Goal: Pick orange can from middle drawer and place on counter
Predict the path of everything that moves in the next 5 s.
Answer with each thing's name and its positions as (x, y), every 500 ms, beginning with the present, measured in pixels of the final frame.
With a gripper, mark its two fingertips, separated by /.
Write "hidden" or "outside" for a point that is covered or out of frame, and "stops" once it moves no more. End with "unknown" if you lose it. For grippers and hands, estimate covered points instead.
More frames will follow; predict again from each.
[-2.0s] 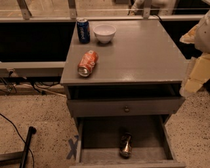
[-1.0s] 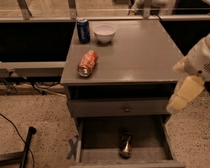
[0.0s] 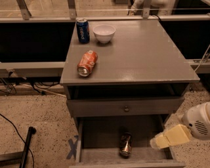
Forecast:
robot gripper: (152, 144)/(178, 117) (150, 140)/(175, 118) (149, 141)/(174, 129) (148, 137)/(173, 131) (144, 137)/(169, 134) (139, 138)/(163, 138) (136, 138)/(157, 146) (134, 136)/(152, 146) (132, 139)/(146, 143) (130, 143)/(139, 139) (128, 143)/(136, 137)

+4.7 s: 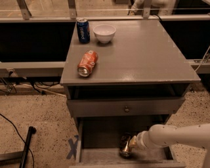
copper-orange can: (126, 145) (124, 144) (123, 143) (122, 143) (123, 143) (122, 143) (122, 143) (122, 143) (121, 143) (124, 144) (123, 144)
robot gripper: (130, 145)/(136, 137) (128, 143)/(136, 137) (125, 141)/(136, 136) (123, 138)/(137, 139) (119, 133)/(142, 146) (122, 134)/(142, 146) (124, 135)/(142, 147) (122, 135)/(140, 146) (119, 137)/(139, 146) (117, 138)/(135, 147) (115, 140)/(132, 147)

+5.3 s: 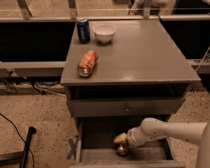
copper-orange can: (122, 143) (121, 143) (121, 143) (124, 142) (130, 139) (137, 136) (139, 135) (147, 126) (157, 114) (159, 94) (161, 74)
robot gripper: (115, 141)/(129, 147) (115, 142)/(126, 147) (116, 142)/(125, 147) (120, 141)/(127, 146) (127, 138)/(133, 144) (135, 135)/(139, 141) (137, 134)/(142, 140) (145, 126)/(149, 132) (156, 115)/(160, 121) (157, 95)/(161, 101) (159, 75)/(163, 81)

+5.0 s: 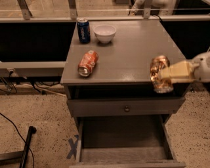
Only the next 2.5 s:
copper-orange can: (161, 74) (156, 68) (151, 62) (147, 58) (145, 59) (143, 60)
robot gripper: (159, 75)/(163, 81) (153, 68)/(159, 73) (148, 60)/(155, 66) (143, 54)/(153, 62) (139, 51)/(157, 63) (135, 48)/(161, 65)

